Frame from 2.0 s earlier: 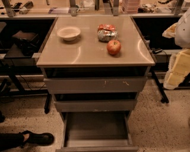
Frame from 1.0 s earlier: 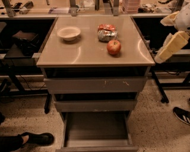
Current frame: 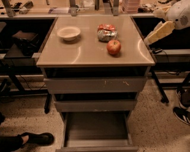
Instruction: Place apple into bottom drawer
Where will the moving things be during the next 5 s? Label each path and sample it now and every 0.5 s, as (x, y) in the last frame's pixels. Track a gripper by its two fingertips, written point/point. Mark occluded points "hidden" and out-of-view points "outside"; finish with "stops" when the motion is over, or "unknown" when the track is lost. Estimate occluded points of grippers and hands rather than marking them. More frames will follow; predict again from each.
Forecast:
red apple: (114, 47) (114, 47) (114, 47) (113, 47) (113, 47) (112, 47) (112, 46) (112, 46) (114, 47) (115, 48) (122, 54)
robot gripper: (146, 42)/(154, 13) (138, 48)/(146, 23) (123, 54)/(131, 32) (112, 57)/(121, 36) (108, 57)/(118, 37) (104, 58)/(115, 38) (102, 56)/(111, 39) (105, 53)/(110, 42) (106, 54)/(112, 42) (107, 55)/(114, 43) (112, 62)/(122, 48)

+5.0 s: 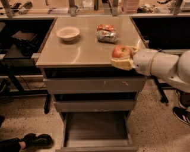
red apple: (122, 54) (126, 67) (125, 74) (119, 83) (108, 105) (106, 108) (106, 109) (101, 114) (99, 117) (98, 119) (100, 122)
robot gripper: (112, 62)/(122, 48) (115, 76)/(127, 60) (113, 82)/(126, 66) (109, 91)/(121, 76) (100, 113)/(112, 98) (98, 115)/(109, 101) (98, 116)/(109, 102) (94, 120)/(105, 108) (92, 122)/(103, 111) (91, 124)/(102, 114) (94, 126)/(104, 118)

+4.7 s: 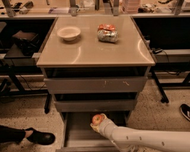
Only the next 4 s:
red apple: (98, 120) (101, 123) (103, 125) (104, 126) (106, 126) (108, 126) stops
robot gripper: (91, 125)/(102, 115) (95, 126)/(105, 119) (96, 127)/(106, 121) (98, 128)/(108, 123) (100, 129)/(110, 124) (102, 128)/(111, 124) (102, 128)/(112, 124) stops

